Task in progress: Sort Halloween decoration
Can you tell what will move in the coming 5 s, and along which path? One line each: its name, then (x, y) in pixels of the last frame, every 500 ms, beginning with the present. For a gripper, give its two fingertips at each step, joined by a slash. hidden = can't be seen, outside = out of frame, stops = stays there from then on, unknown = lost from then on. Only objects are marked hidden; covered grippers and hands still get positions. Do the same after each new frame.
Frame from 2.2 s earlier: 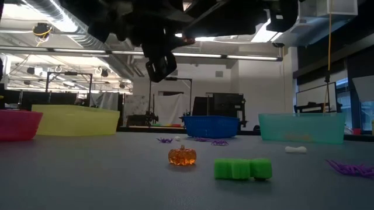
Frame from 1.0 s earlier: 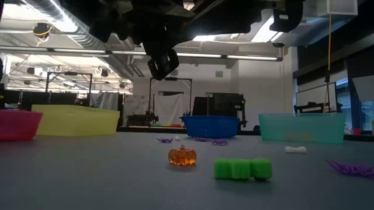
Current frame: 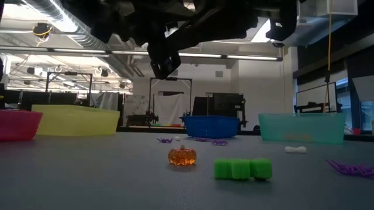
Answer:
orange translucent pumpkin: (171, 44) (217, 61) (264, 78) (280, 90) (286, 96) (300, 109) (315, 124) (331, 139) stops
robot's left gripper: (197, 39)/(192, 14) (197, 58)/(195, 38) (202, 72)/(202, 61) (202, 74)/(202, 65) stops
robot's right gripper: (181, 41)/(178, 40) (211, 74)/(207, 72) (263, 86)/(260, 84) (282, 94)/(280, 92) (288, 102)/(287, 101) (289, 103)/(287, 102) (287, 103)/(286, 103) (259, 65)/(259, 68) (265, 56)/(259, 62) (296, 120)/(287, 120) (303, 139)/(293, 137)

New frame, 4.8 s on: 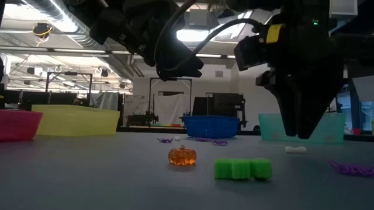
white toy bone: (296, 150) (296, 150) (296, 150) (296, 150) (293, 146) (280, 135) (216, 104) (162, 68) (138, 42) (133, 35) (132, 35)
robot's left gripper: (202, 74)/(202, 65) (202, 74)/(202, 65) (202, 74)/(201, 65) (202, 74)/(201, 65) (202, 74)/(201, 65) (203, 72)/(202, 64) (177, 52)/(174, 43) (141, 43)/(128, 36) (140, 40)/(128, 35) (138, 38)/(127, 33) (137, 37)/(128, 33)
robot's right gripper: (302, 139)/(291, 137) (309, 155)/(298, 151) (305, 156)/(294, 152) (301, 154)/(298, 153) (300, 153)/(299, 153) (285, 140)/(284, 140) (217, 108)/(216, 108) (153, 67)/(153, 67) (134, 40)/(135, 41) (133, 40)/(134, 42) (130, 34)/(130, 35)

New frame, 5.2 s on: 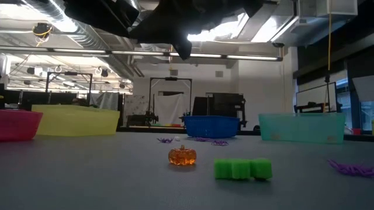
white toy bone: (132, 35) (133, 37) (134, 37) (134, 37) (134, 38) (134, 38) (132, 35) (130, 31) (124, 35) (99, 48) (54, 63)
robot's left gripper: (135, 37)/(126, 32) (139, 32)/(131, 27) (138, 35)/(130, 31) (139, 36)/(131, 33) (137, 36)/(132, 34) (135, 35)/(134, 35) (135, 35)/(135, 35) (132, 28)/(131, 28) (125, 36)/(124, 36) (109, 47)/(109, 46) (19, 76)/(18, 76)
robot's right gripper: (133, 39)/(133, 40) (133, 41)/(134, 42) (133, 41)/(134, 42) (133, 40)/(134, 42) (133, 41)/(134, 42) (134, 41)/(134, 42) (133, 41)/(134, 42) (129, 33)/(129, 35) (130, 34)/(130, 36) (130, 36)/(131, 37) (136, 45)/(137, 47)

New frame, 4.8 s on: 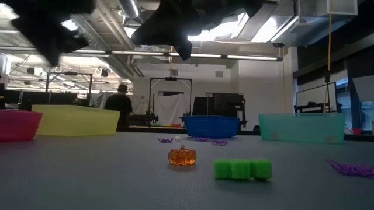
robot's left gripper: (57, 65)/(57, 65) (7, 76)/(7, 76) (22, 79)/(13, 77) (105, 55)/(102, 46) (170, 79)/(172, 72) (163, 121)/(172, 113) (180, 91)/(189, 84) (164, 129)/(177, 126) (162, 138)/(175, 136) (159, 143)/(172, 142) (159, 143)/(168, 143)
robot's right gripper: (133, 40)/(134, 42) (138, 48)/(138, 49) (145, 40)/(146, 41) (207, 39)/(206, 40) (247, 64)/(246, 65) (252, 79)/(251, 79) (255, 80)/(254, 80) (265, 84)/(264, 85) stops

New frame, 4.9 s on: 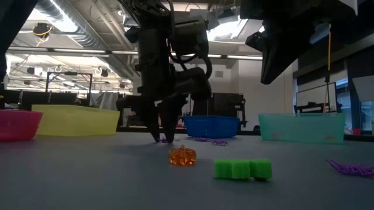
purple toy spider: (164, 141) (176, 140) (188, 139) (198, 139) (198, 139) (198, 139) (196, 139) (194, 139) stops
robot's left gripper: (159, 143)/(169, 142) (162, 143)/(167, 143) (185, 133)/(190, 132) (202, 115)/(205, 115) (200, 122)/(201, 122) (199, 131)/(199, 132) (201, 133)/(201, 134) (195, 141)/(195, 142) stops

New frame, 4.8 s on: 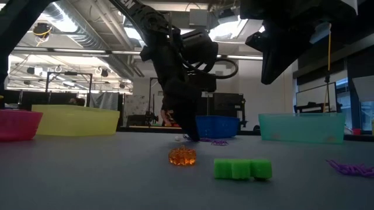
purple toy spider: (192, 138) (192, 138) (188, 139) (186, 139) (186, 139) (186, 139) (186, 139) (186, 139) (183, 135) (153, 110) (68, 71)
robot's left gripper: (194, 142)/(194, 143) (194, 143)/(194, 143) (193, 138)/(193, 138) (190, 127)/(190, 127) (187, 130)/(188, 129) (187, 137)/(189, 137) (185, 143)/(187, 143) (186, 143)/(187, 144) (186, 141)/(186, 142) (163, 112)/(163, 112) (25, 62)/(25, 62)

